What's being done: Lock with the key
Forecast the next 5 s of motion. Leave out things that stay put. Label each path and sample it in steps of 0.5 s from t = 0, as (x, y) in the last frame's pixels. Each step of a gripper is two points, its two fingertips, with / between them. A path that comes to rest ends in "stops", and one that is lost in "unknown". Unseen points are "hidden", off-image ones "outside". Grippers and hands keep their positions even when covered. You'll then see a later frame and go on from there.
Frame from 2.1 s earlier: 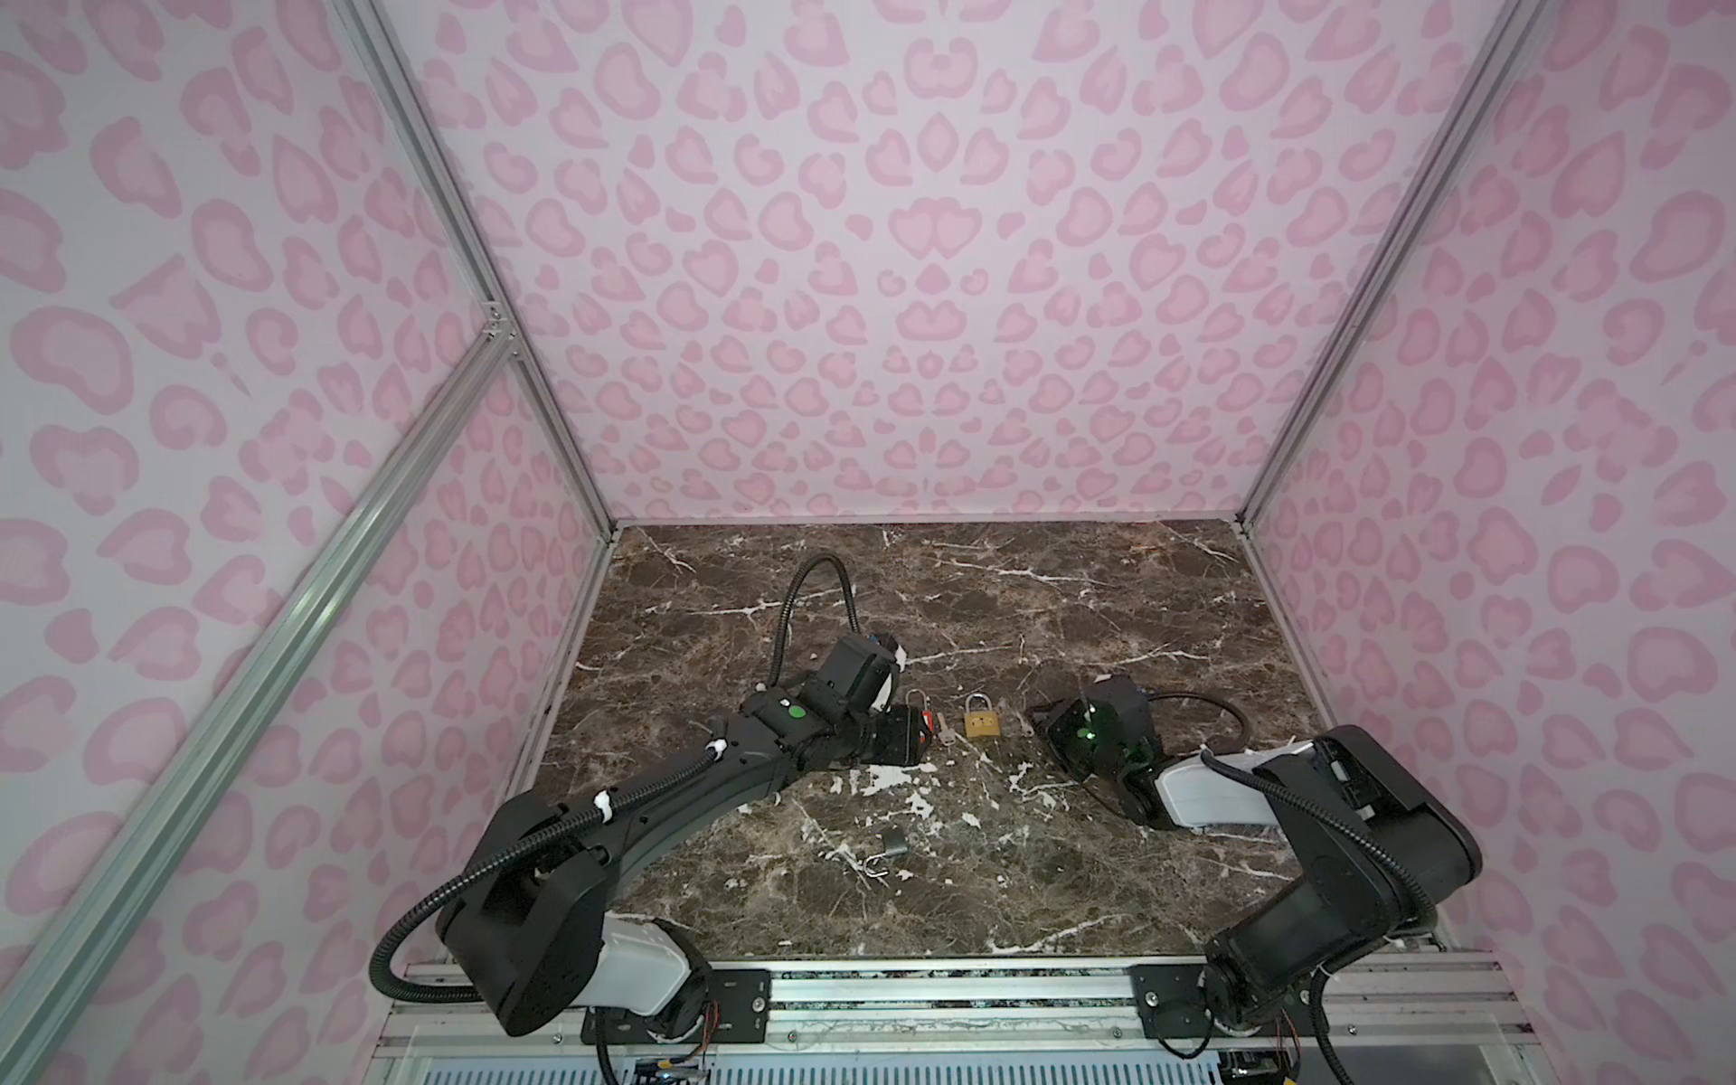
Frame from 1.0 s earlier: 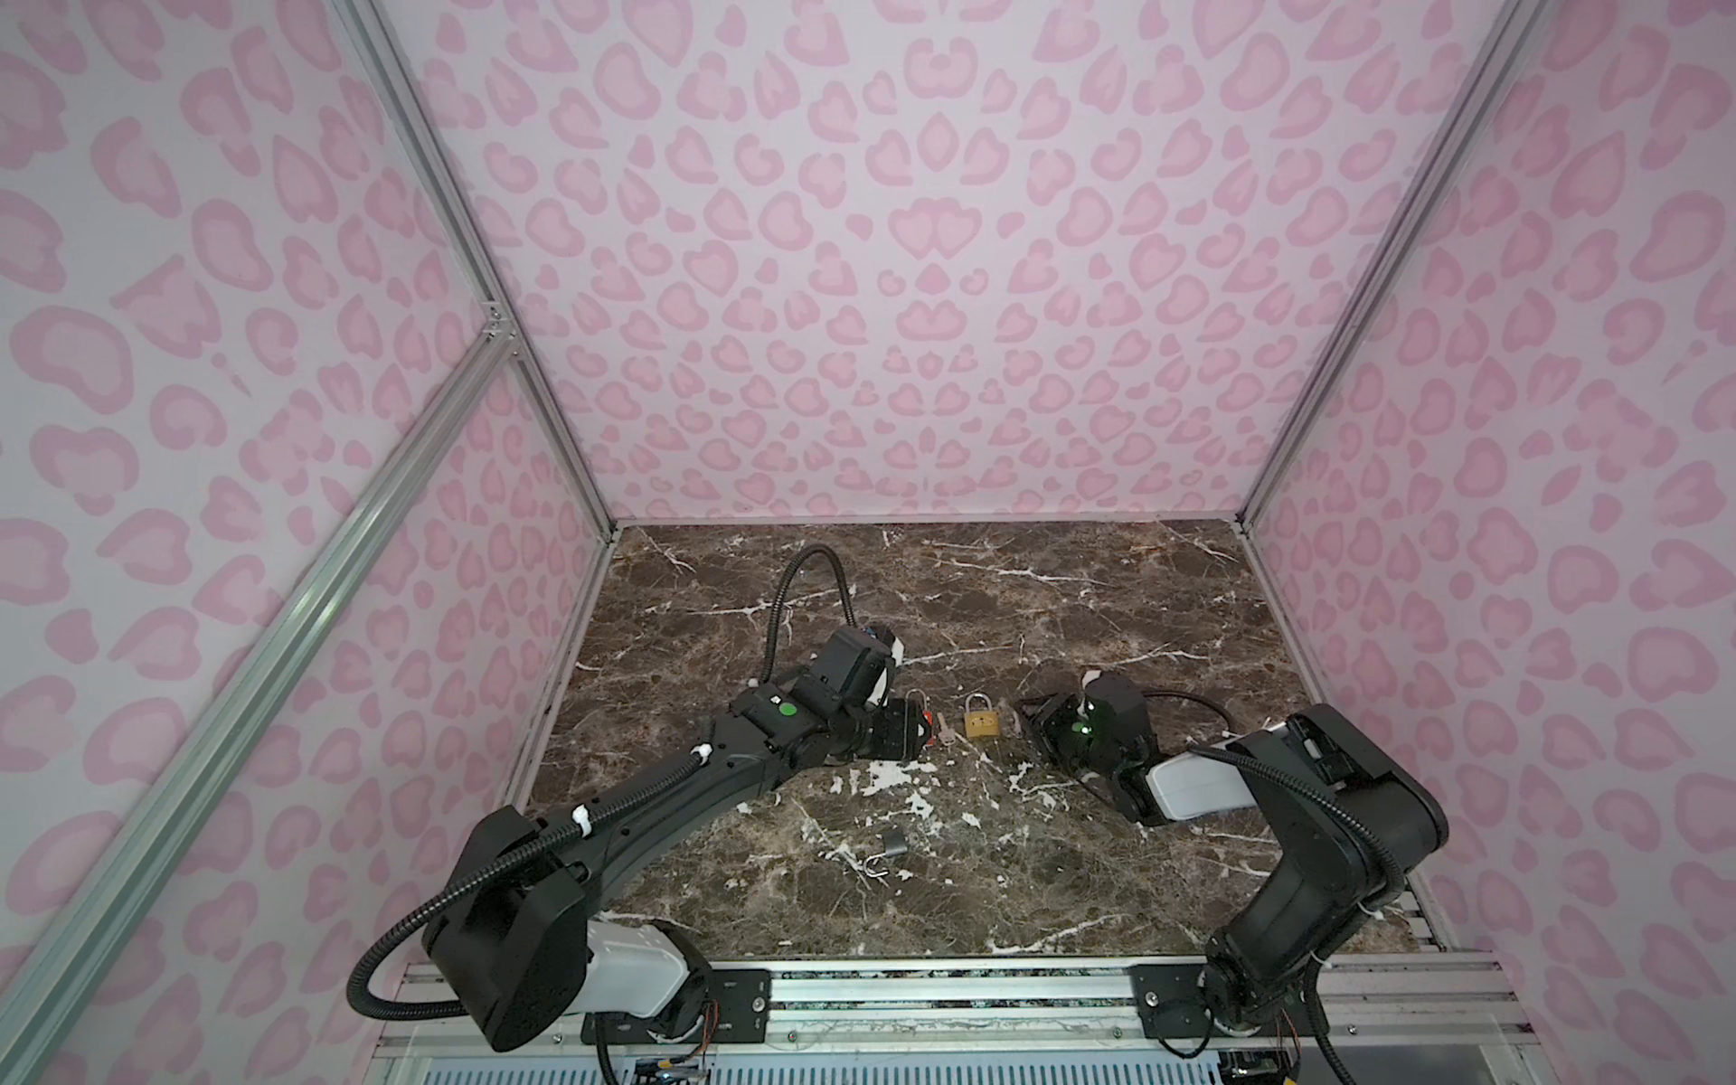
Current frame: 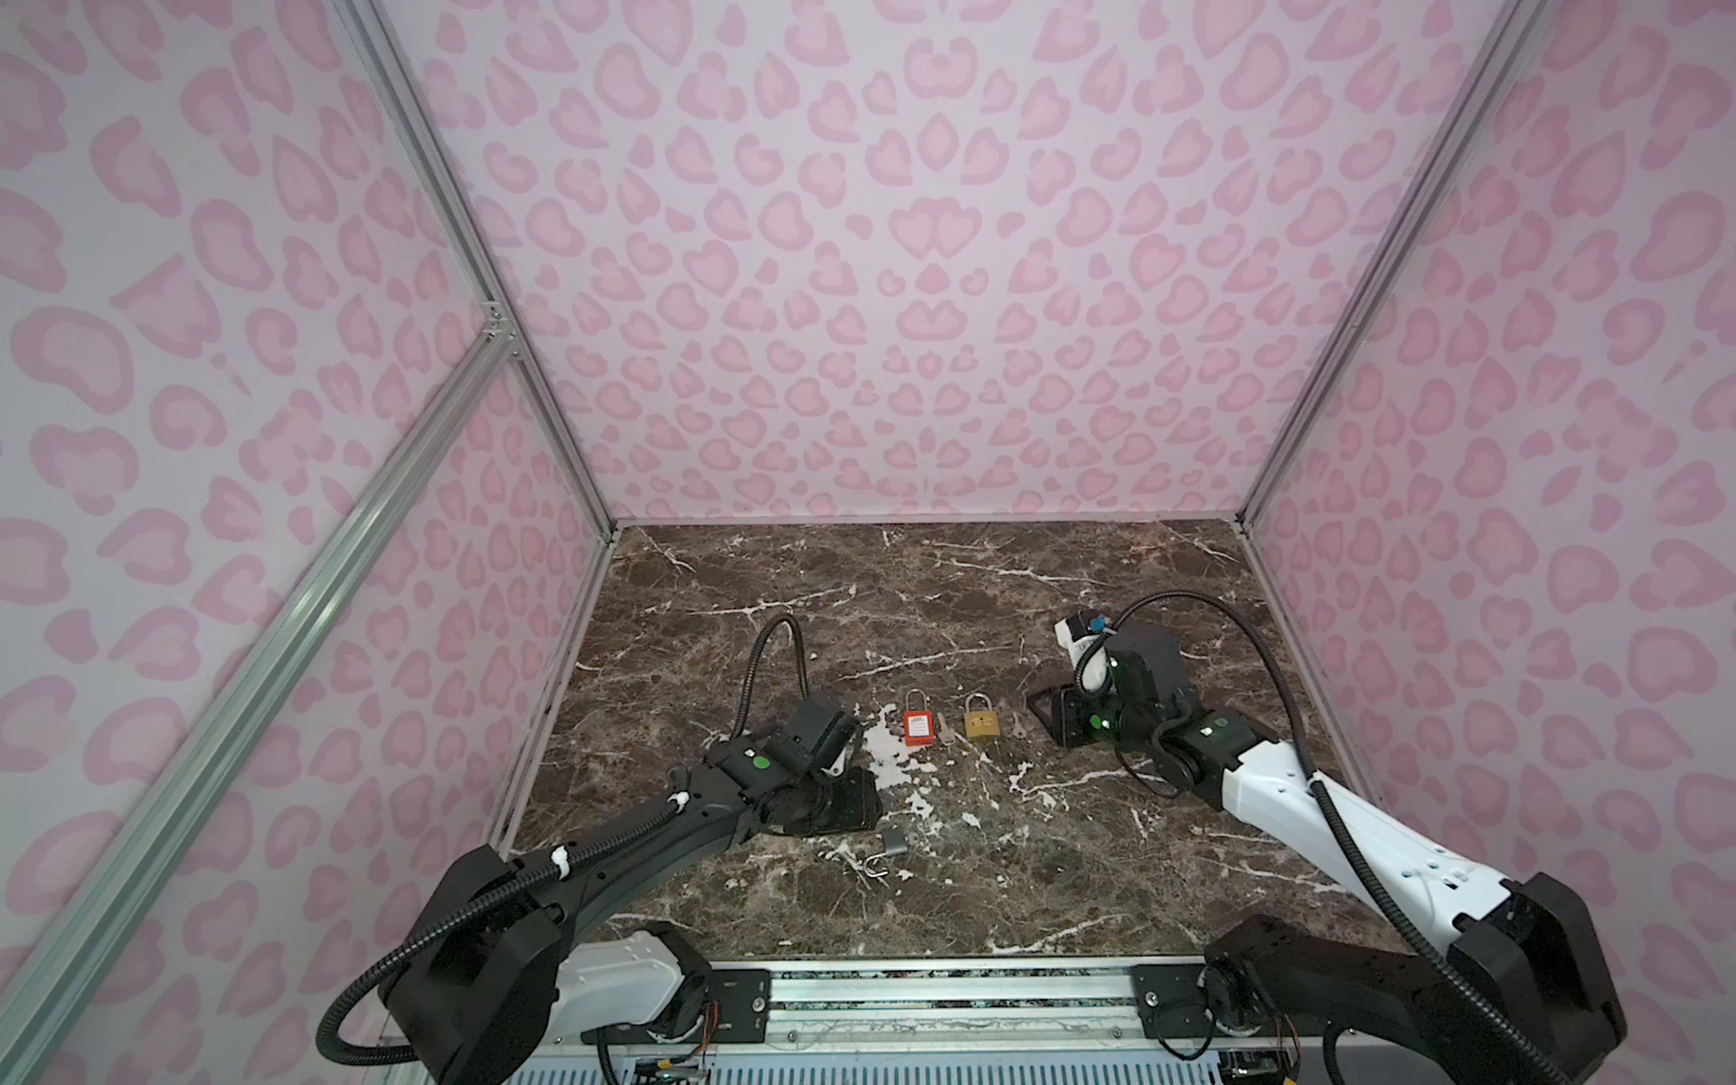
dark grey padlock: (890, 841) (890, 841) (890, 841) (890, 841) (890, 841) (891, 841) (901, 828) (901, 803) (892, 776) (883, 749) (875, 736)
robot's left gripper: (844, 814)/(880, 810) (794, 786)/(831, 768) (791, 771)/(820, 746) (776, 782)/(801, 753) (772, 786)/(797, 759) (772, 787)/(797, 760) (765, 790)/(792, 762) (805, 770)/(831, 746) (856, 744)/(879, 724) (870, 744)/(886, 731) (879, 746)/(890, 737)
robot's right gripper: (1026, 703)/(1046, 699) (989, 797)/(1005, 767) (917, 829)/(922, 792) (905, 857)/(905, 816) (903, 860)/(901, 819) (897, 862)/(894, 826) (894, 851)/(893, 828) (904, 787)/(907, 765) (894, 768)/(897, 746) (886, 762)/(889, 740) (877, 753)/(880, 732)

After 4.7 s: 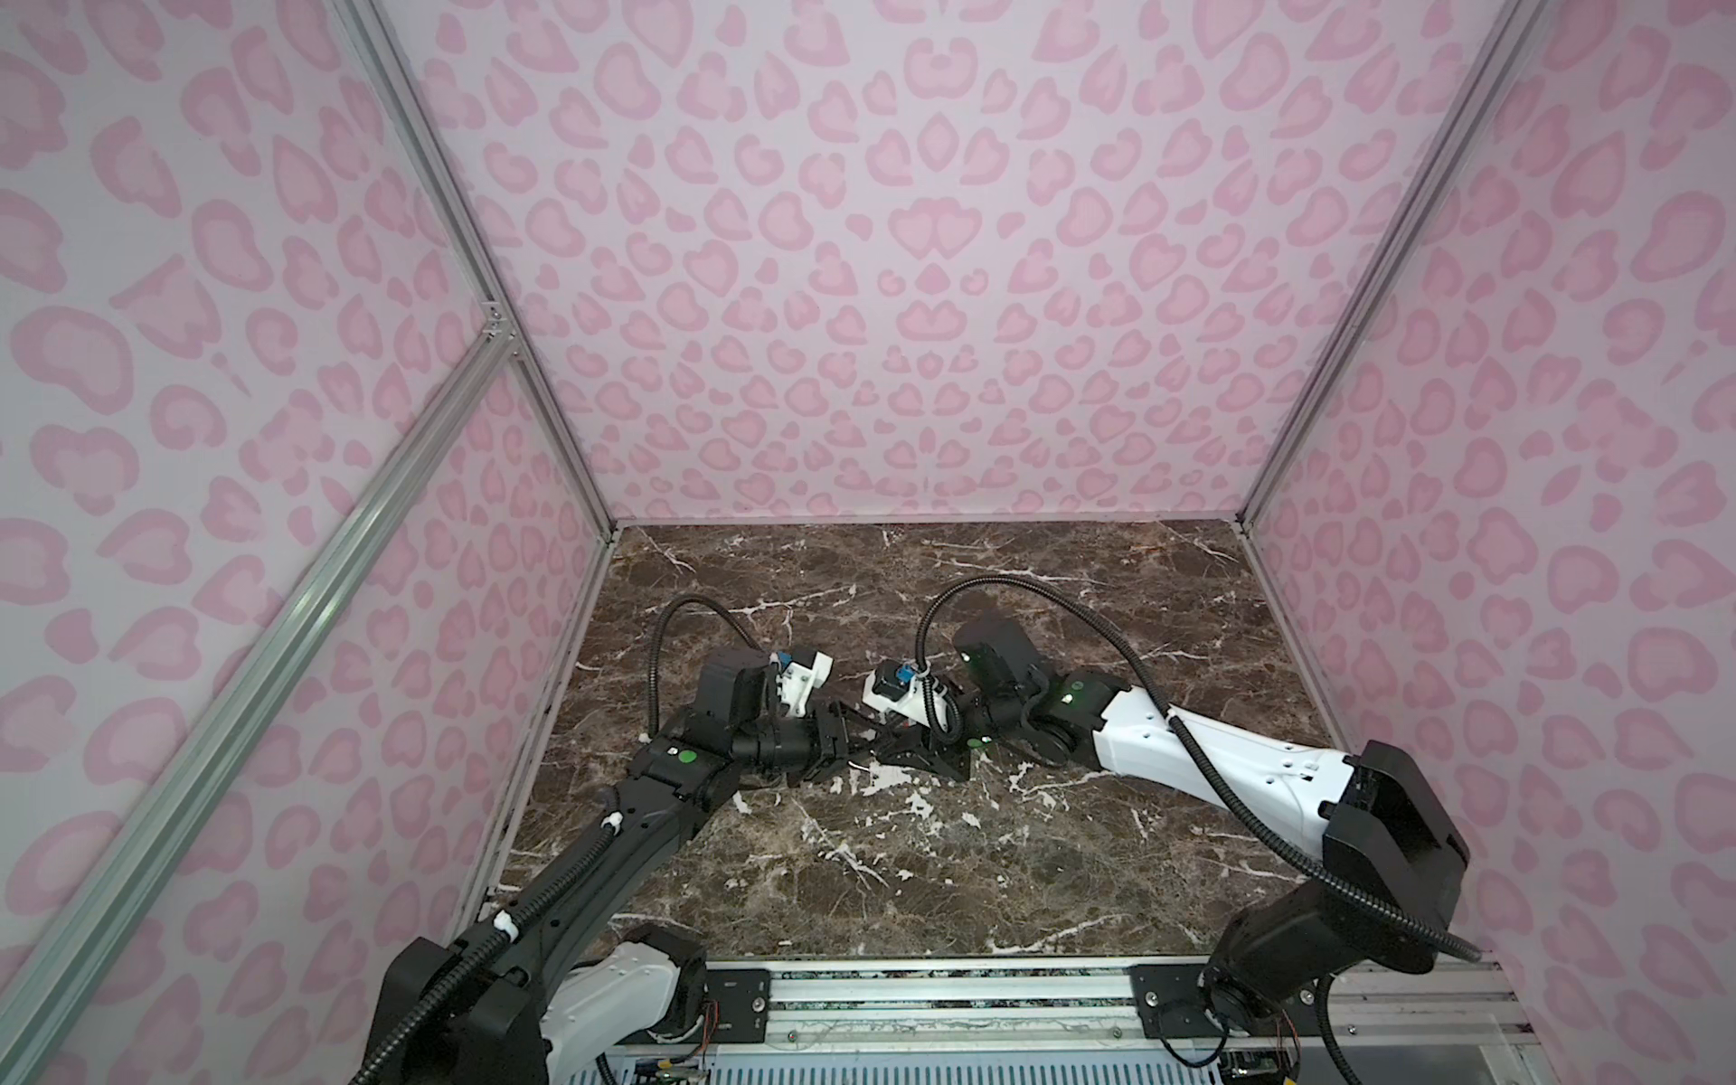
dark grey padlock: (879, 741) (873, 735) (875, 728) (882, 707) (890, 686) (892, 676) (892, 677) (892, 678) (910, 678) (938, 678) (933, 686)
robot's left gripper: (875, 748)/(890, 735) (881, 743)/(886, 738) (881, 742)/(886, 738) (887, 720)/(891, 714) (891, 696)/(895, 690) (894, 680)/(897, 675) (894, 683)/(897, 678) (892, 685)/(897, 678) (842, 637)/(855, 615) (823, 659)/(839, 641) (867, 675)/(886, 658)
robot's right gripper: (880, 757)/(883, 735) (877, 752)/(879, 731) (883, 758)/(888, 721) (919, 780)/(927, 737) (912, 729)/(924, 696) (903, 702)/(914, 679) (897, 688)/(904, 676) (898, 683)/(901, 677) (914, 668)/(919, 660) (964, 686)/(968, 677) (940, 701)/(944, 693)

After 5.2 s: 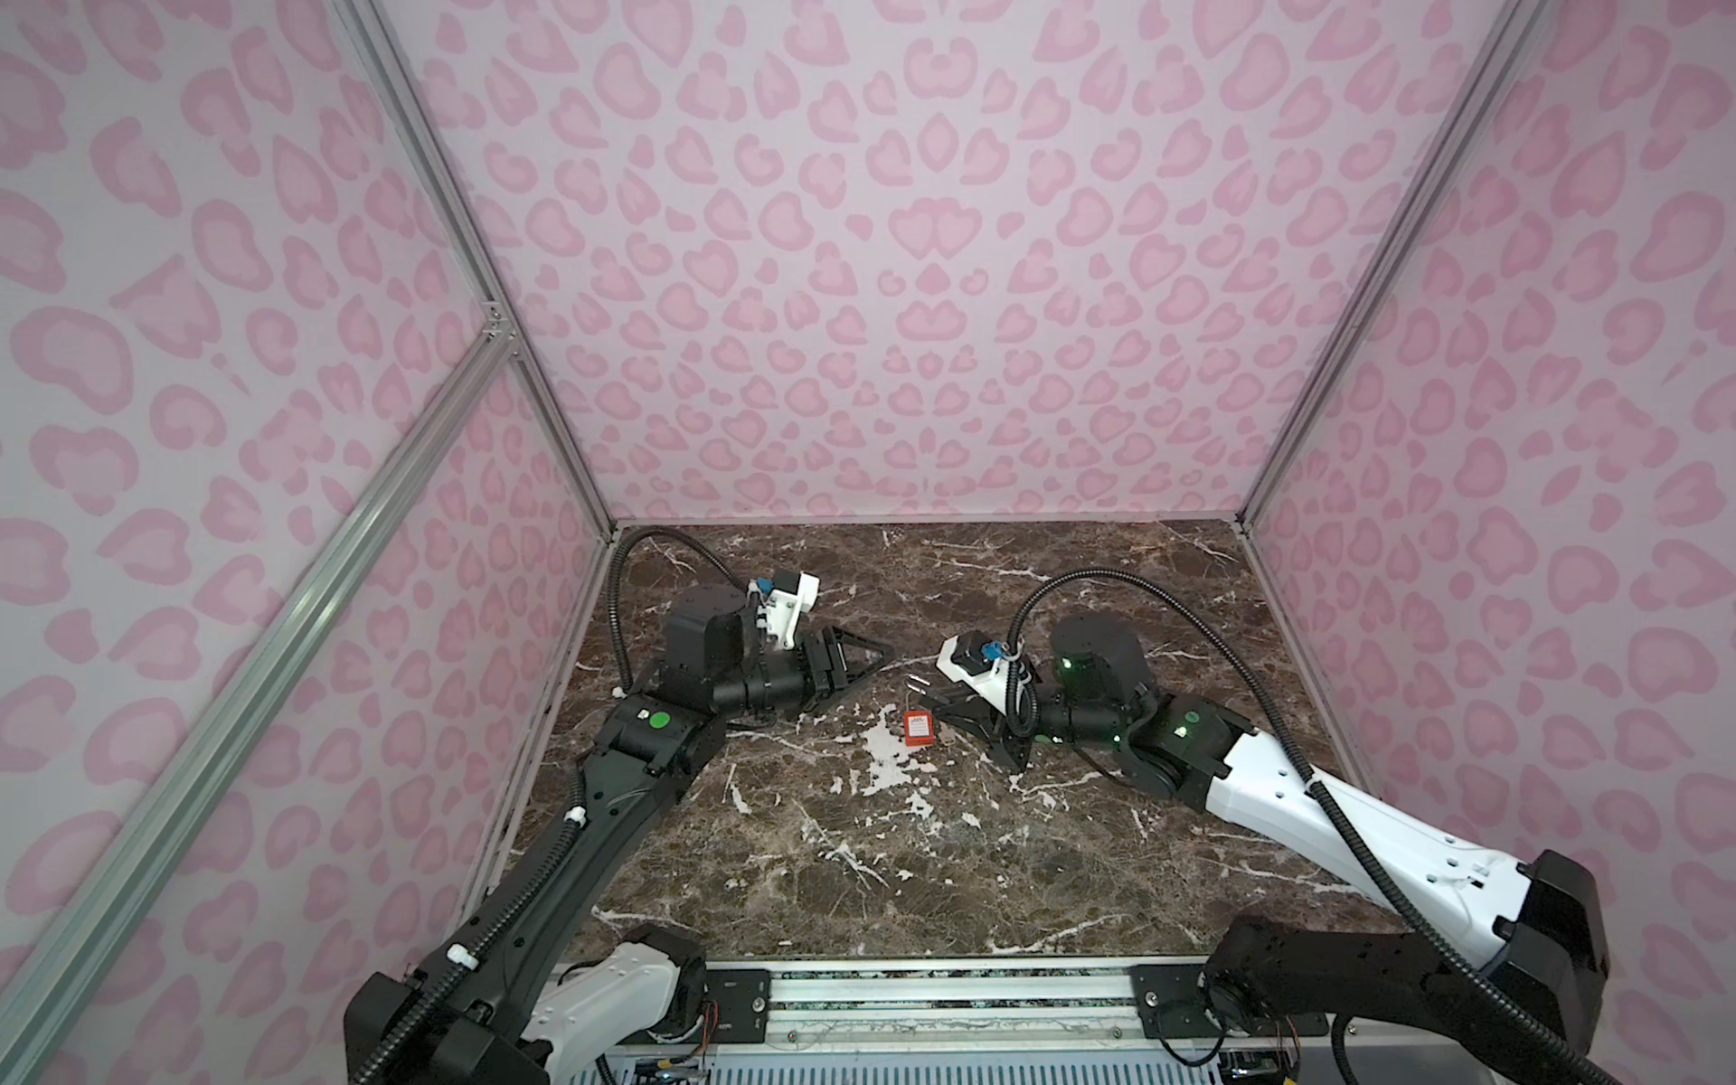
robot's left gripper: (873, 670)/(892, 652) (891, 679)/(910, 663) (894, 692)/(913, 677) (892, 687)/(911, 676) (893, 677)/(909, 685) (888, 689)/(905, 702) (898, 699)/(905, 707) (893, 716)/(896, 720) stops

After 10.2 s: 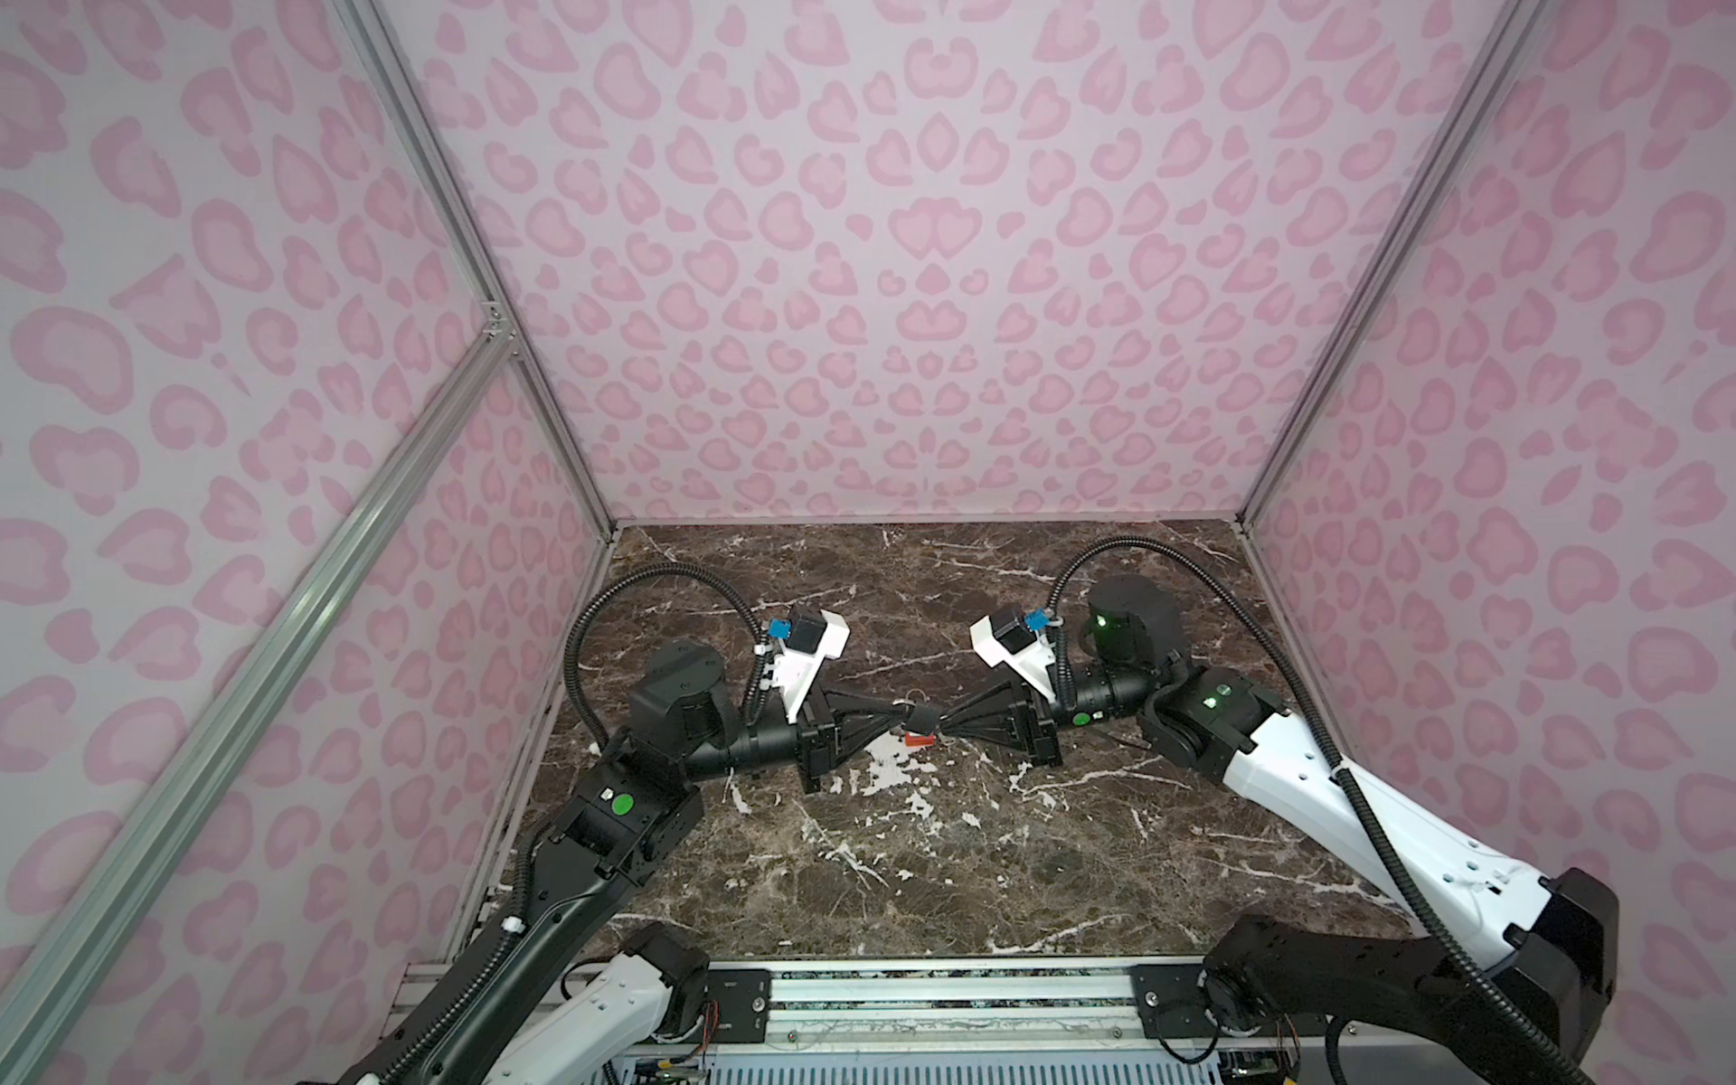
dark grey padlock: (914, 719) (914, 719) (914, 719) (914, 715) (921, 702) (958, 695) (1020, 708) (1060, 722) stops
small silver key: (944, 727) (944, 727) (947, 729) (957, 727) (996, 706) (1056, 658) (1112, 642) (1144, 635) stops
robot's left gripper: (901, 709)/(902, 711) (900, 710)/(901, 712) (899, 713)/(900, 715) (899, 705)/(900, 707) (909, 695)/(910, 697) (951, 685)/(952, 687) (1039, 698)/(1040, 700) (1059, 713)/(1061, 713) (1044, 722)/(1045, 723) (1039, 711)/(1048, 716) (1037, 702)/(1053, 711)
robot's right gripper: (943, 728)/(942, 722) (943, 730)/(943, 728) (951, 737)/(951, 735) (960, 734)/(959, 733) (1001, 711)/(1001, 710) (1063, 660)/(1064, 659) (1131, 636)/(1132, 636) stops

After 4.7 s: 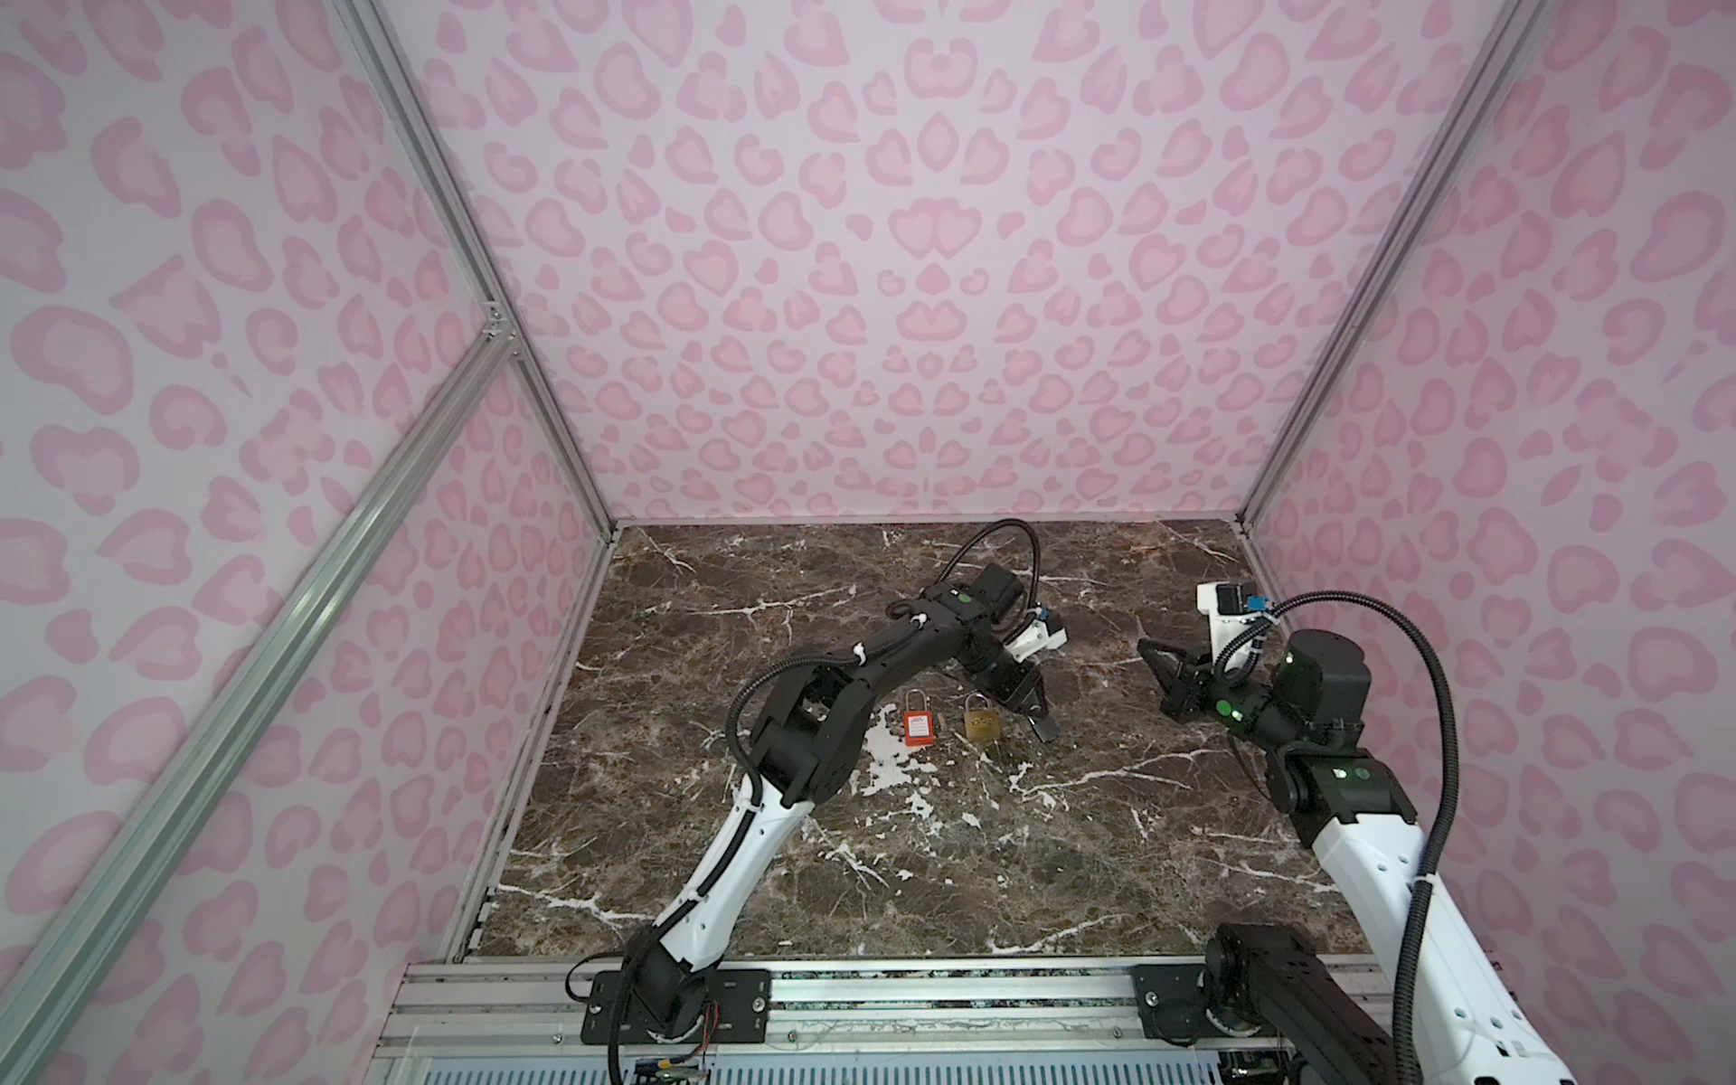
small silver key: (1137, 643) (1137, 643) (1137, 643) (1137, 643) (1137, 643) (1137, 643) (1133, 651) (1113, 680) (1082, 719) (1068, 731) (1063, 727)
robot's left gripper: (1035, 708)/(1048, 715) (1035, 698)/(1053, 707) (1029, 704)/(1050, 714) (1027, 713)/(1051, 724) (1028, 720)/(1052, 730) (1035, 718)/(1059, 728) (1028, 710)/(1053, 721) (985, 680)/(1013, 696) (958, 696)/(988, 712) stops
robot's right gripper: (1140, 643)/(1141, 643) (1140, 643)/(1141, 643) (1140, 645)/(1141, 645) (1139, 644)/(1140, 644) (1139, 643)/(1140, 643) (1139, 643)/(1140, 643) (1138, 650)/(1139, 650) (1109, 703)/(1110, 704) (1074, 733)/(1075, 734) stops

